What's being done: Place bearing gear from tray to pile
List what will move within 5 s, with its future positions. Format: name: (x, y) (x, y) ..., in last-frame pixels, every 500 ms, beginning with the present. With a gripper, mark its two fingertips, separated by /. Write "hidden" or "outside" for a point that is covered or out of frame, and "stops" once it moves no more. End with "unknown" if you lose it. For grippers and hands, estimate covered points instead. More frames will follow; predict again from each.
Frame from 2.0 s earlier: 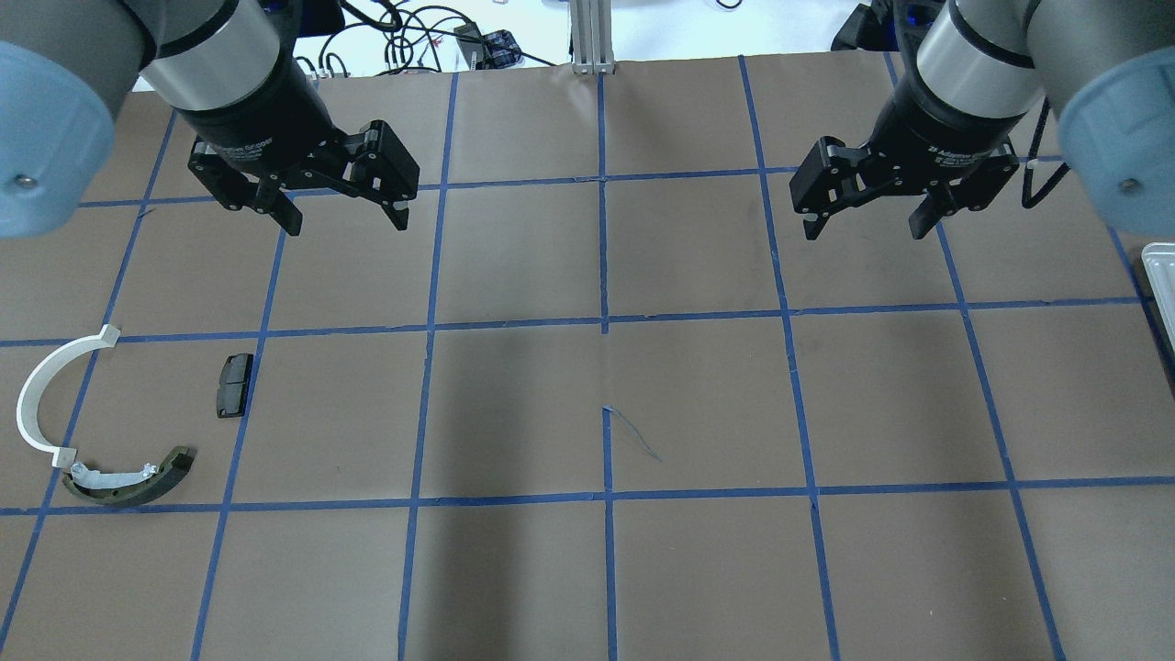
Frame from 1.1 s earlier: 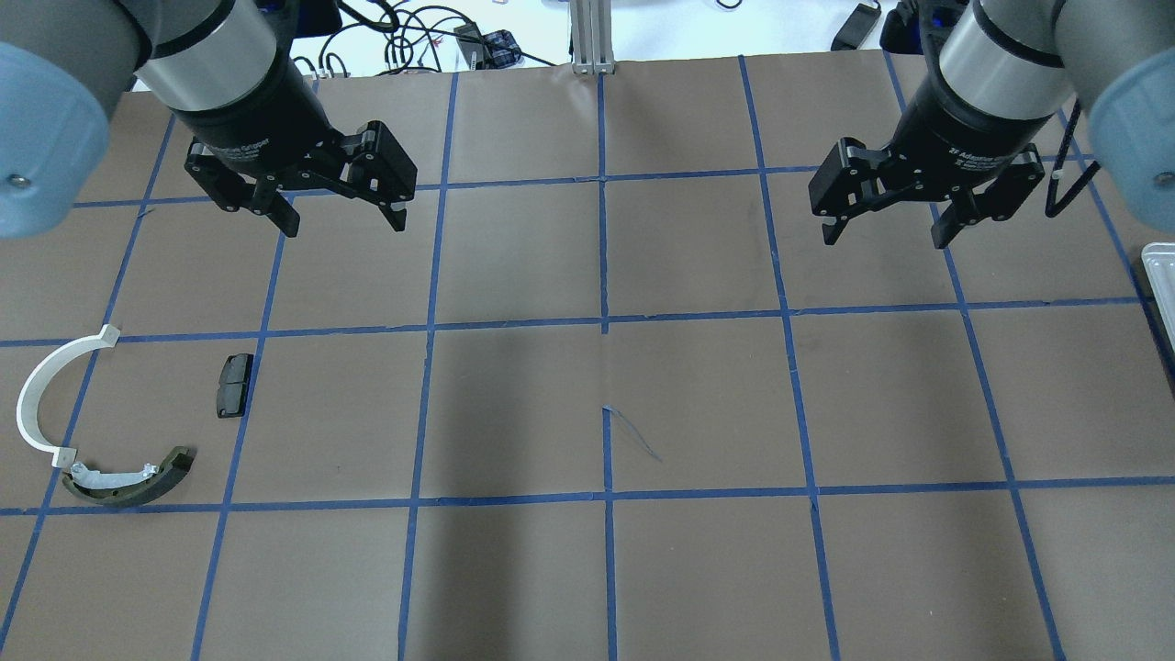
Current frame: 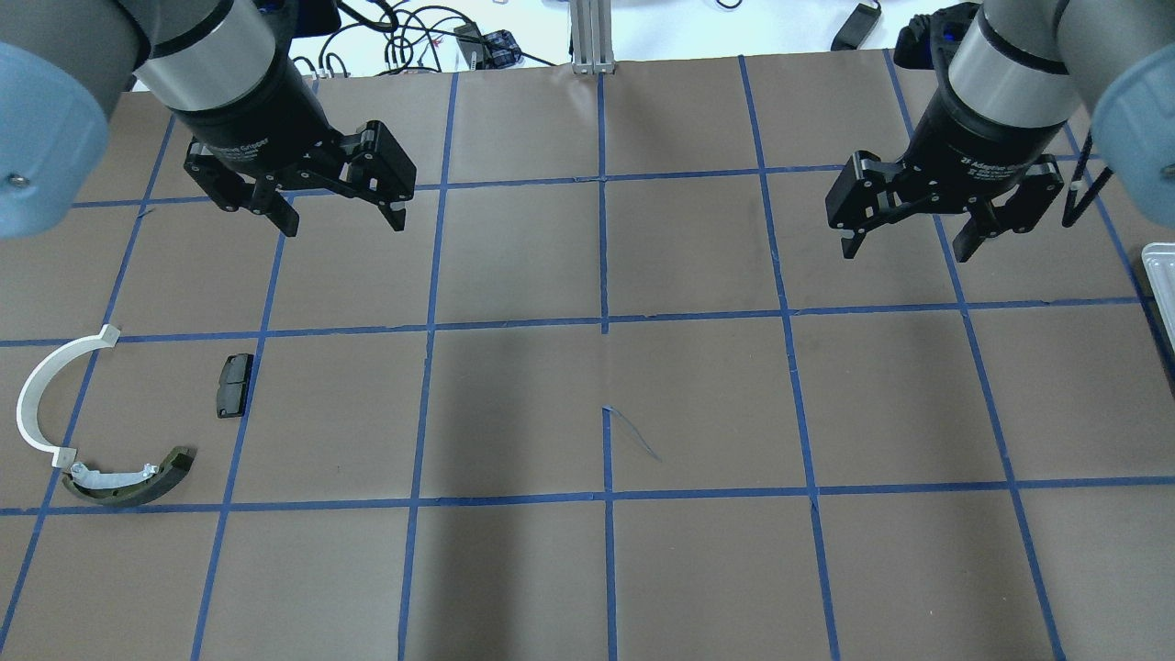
robot's right gripper: (850, 251)/(953, 254) (862, 250)/(963, 255) (969, 227)/(1064, 239) (1144, 239)/outside outside outside outside outside outside outside outside

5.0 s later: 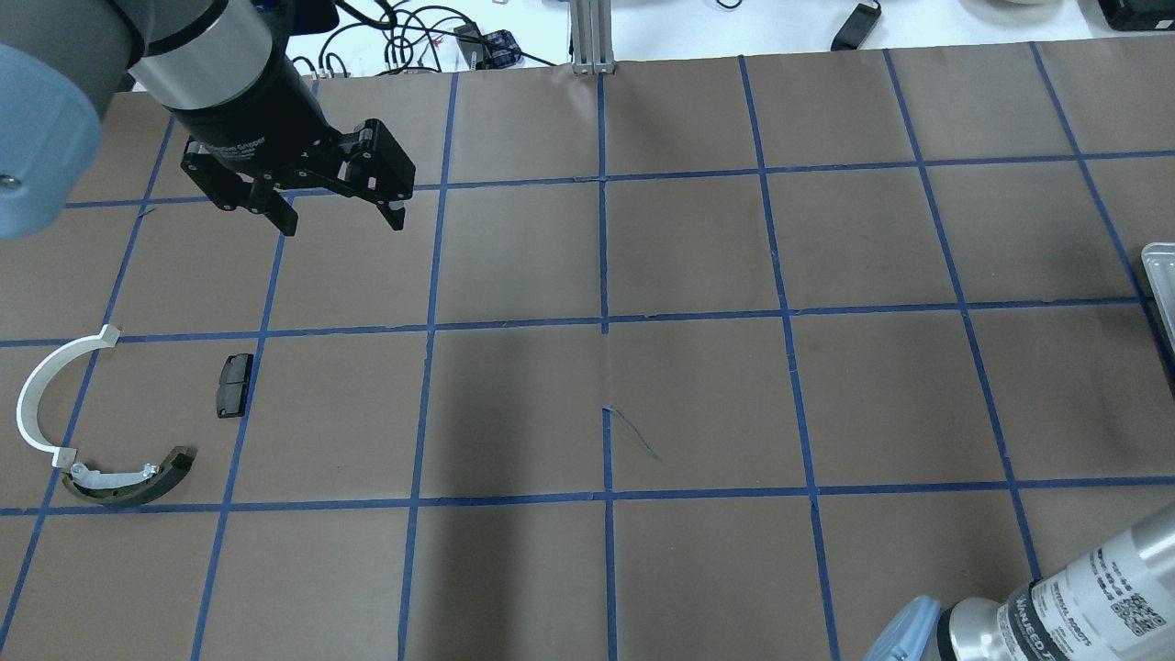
small black bearing gear: hidden hidden hidden (813, 249) (730, 290) (646, 332) (567, 371) stops
robot's left gripper: (300, 228)/(397, 222) (299, 229)/(396, 223) (299, 229)/(397, 223) (298, 229)/(396, 223) (298, 230)/(396, 223) (298, 230)/(396, 224) (298, 230)/(396, 224) (304, 234)/(401, 227) (374, 296)/(459, 283) (470, 363)/(540, 350) (518, 386)/(584, 375)
robot's right gripper: outside outside (1056, 255)/(1073, 252) (804, 251)/(821, 251) (633, 313)/(650, 315) (566, 365)/(582, 368) (551, 356)/(595, 365) (668, 259)/(736, 275) (919, 237)/(995, 244) (1130, 267)/outside outside

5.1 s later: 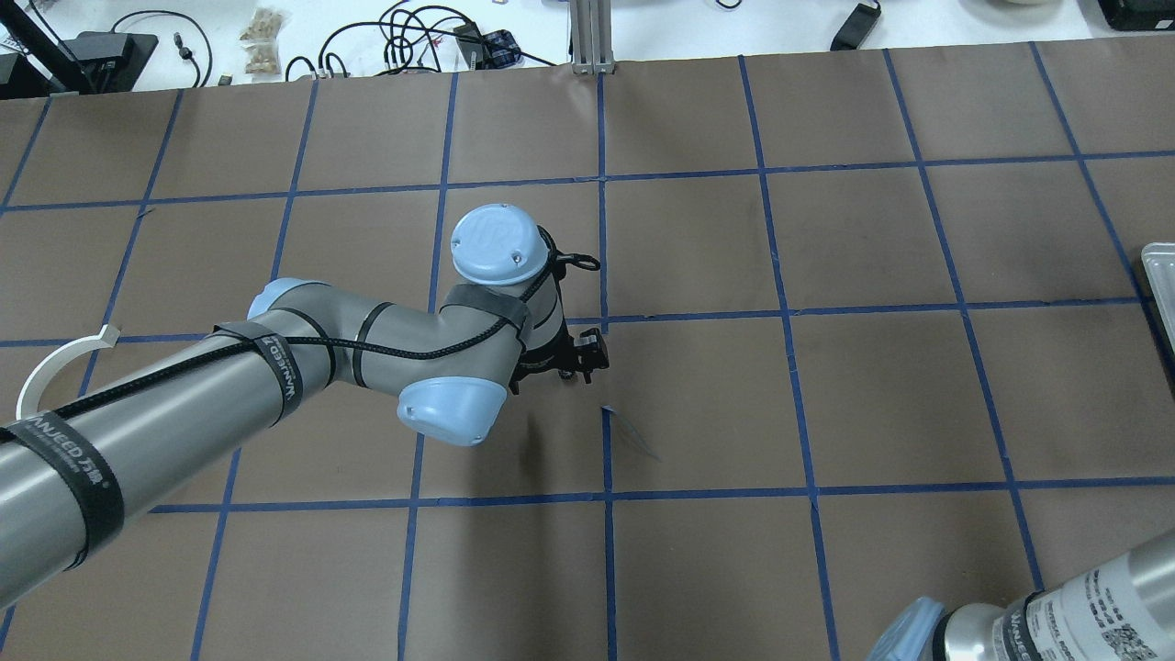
small black bearing gear: (567, 371) (567, 371) (567, 371) (567, 371) (557, 367) (479, 353) (366, 352) (266, 361) (183, 371) (190, 380) (191, 387)
small black bearing gear: hidden hidden hidden hidden hidden hidden hidden hidden (850, 220) (696, 262) (601, 325)
robot's left gripper: (525, 384)/(590, 374) (535, 379)/(598, 369) (538, 377)/(599, 368) (556, 375)/(582, 371) (554, 364)/(570, 361) (468, 351)/(485, 350) (350, 347)/(368, 348) (243, 356)/(261, 357) (176, 369)/(193, 370) (157, 370)/(203, 372) (178, 351)/(242, 352)
robot's right gripper: outside outside outside outside outside outside outside (1095, 229)/(1114, 229) (833, 215)/(851, 219) (643, 278)/(660, 283) (582, 342)/(597, 348)

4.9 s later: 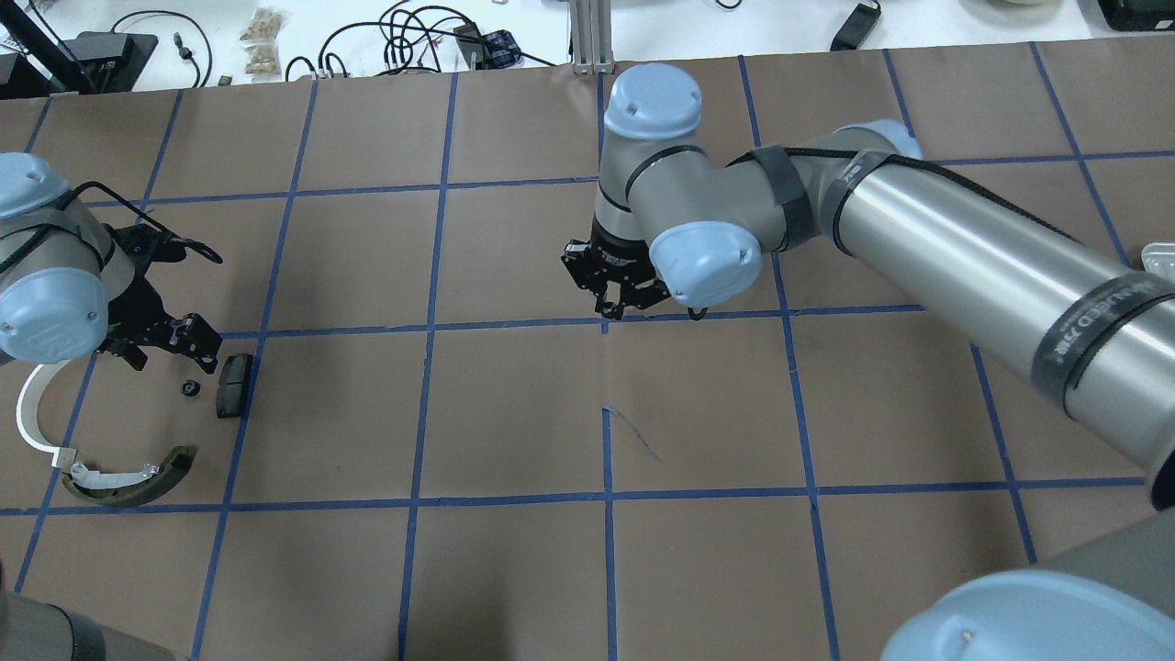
small black bearing gear: (610, 310) (577, 366) (569, 387) (569, 387) (569, 387) (569, 387) (569, 387) (569, 385) (523, 347) (389, 317) (256, 334)
robot's left gripper: (160, 359)/(224, 361) (232, 333)/(296, 331) (307, 331)/(373, 327) (408, 343)/(475, 336) (522, 375)/(587, 363) (541, 392)/(605, 383) (544, 392)/(605, 383) (561, 392)/(582, 389) (519, 355)/(540, 351) (391, 321)/(412, 320) (251, 340)/(271, 342)
robot's right gripper: (589, 327)/(604, 333) (570, 365)/(585, 371) (562, 339)/(615, 359) (669, 244)/(739, 265) (841, 218)/(927, 231) (897, 216)/(995, 223) (857, 210)/(953, 219) (819, 203)/(914, 209) (814, 201)/(910, 208) (818, 207)/(914, 213) (820, 210)/(916, 216)

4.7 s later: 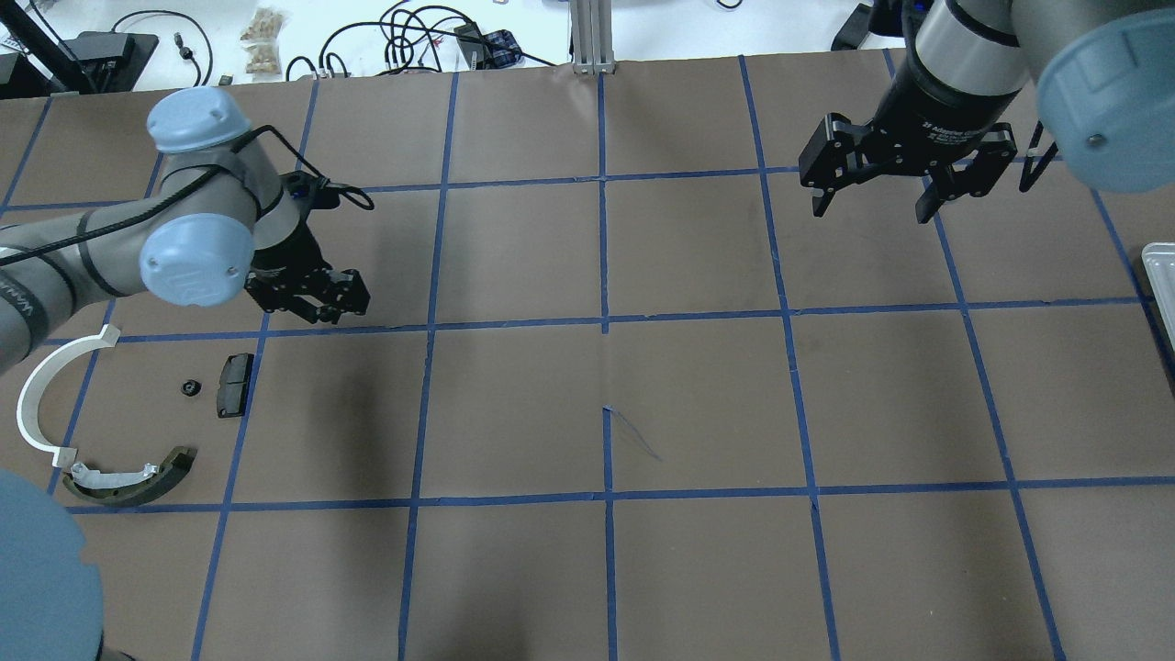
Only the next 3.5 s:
small black bearing gear: (321, 318) (201, 348) (181, 369) (171, 389) stops
robot's left gripper: (322, 324)/(342, 324) (203, 355)/(222, 357) (156, 379)/(175, 381) (144, 377)/(182, 381) (130, 337)/(191, 339) (192, 266)/(274, 253) (215, 217)/(312, 207) (259, 223)/(356, 219)

